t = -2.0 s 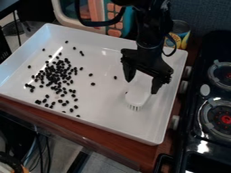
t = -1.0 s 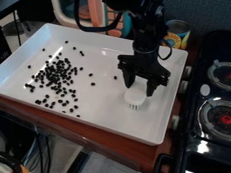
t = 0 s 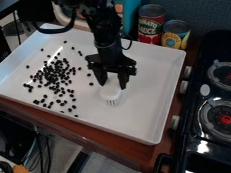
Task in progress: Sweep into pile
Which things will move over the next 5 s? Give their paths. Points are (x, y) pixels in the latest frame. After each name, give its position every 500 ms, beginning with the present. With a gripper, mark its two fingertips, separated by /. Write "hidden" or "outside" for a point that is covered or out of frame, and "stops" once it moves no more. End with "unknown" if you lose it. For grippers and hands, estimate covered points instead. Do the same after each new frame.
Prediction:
white scrub brush: (112, 86) (99, 79) (83, 76) (64, 77) (54, 73) (52, 70) (78, 71) (98, 69) (96, 62) (94, 55) (91, 48)
black beans: (56, 78) (56, 78) (53, 79) (48, 79) (45, 79) (43, 79) (43, 78) (43, 77) (44, 76) (46, 75) (48, 73)
white tray: (93, 80) (93, 80) (92, 80) (90, 81) (90, 81) (90, 80) (91, 80) (92, 79) (93, 77) (93, 75) (93, 74)
black robot gripper: (102, 86)/(123, 89) (89, 79)/(110, 82) (72, 77)/(93, 78) (52, 79)/(74, 79) (43, 75)/(65, 74) (41, 71)/(62, 71) (67, 70)/(87, 70) (88, 68)/(106, 68) (87, 64)/(104, 60) (86, 60)/(102, 53) (85, 56)/(100, 45)

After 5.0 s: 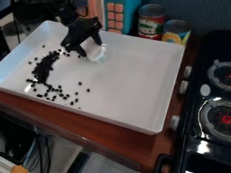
white scrub brush: (91, 48) (87, 44) (78, 43) (70, 47) (64, 53) (59, 61) (65, 65) (84, 67) (104, 69) (105, 73) (99, 90)
black beans: (48, 73) (48, 73) (48, 73) (47, 73) (46, 75) (45, 77) (43, 78) stops
black robot gripper: (85, 56)/(100, 45) (81, 52)/(94, 39) (74, 52)/(85, 38) (67, 56)/(76, 40) (60, 62)/(69, 46) (55, 71)/(63, 52) (61, 74)/(69, 56) (79, 75)/(90, 59) (97, 77)/(112, 62) (94, 77)/(115, 71) (88, 92)/(111, 88)

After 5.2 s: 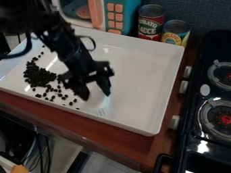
white scrub brush: (96, 98) (88, 96) (80, 93) (70, 92) (57, 88) (53, 86) (58, 82) (70, 77) (68, 85) (57, 85) (46, 85)
black beans: (43, 78) (42, 78) (41, 77) (39, 77) stops
black robot gripper: (86, 100)/(108, 95) (78, 97)/(100, 94) (69, 94)/(91, 93) (59, 92)/(80, 93) (45, 88)/(68, 88) (40, 85)/(63, 85) (47, 81)/(69, 81) (61, 75)/(82, 77) (58, 83)/(79, 86) (45, 84)/(68, 84) (33, 85)/(58, 83)

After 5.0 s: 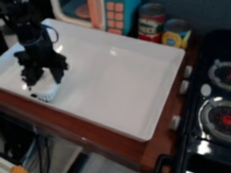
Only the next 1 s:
white scrub brush: (46, 85) (63, 79) (81, 74)
black robot gripper: (33, 85)/(58, 83) (51, 79)/(75, 78) (69, 73)/(92, 74)

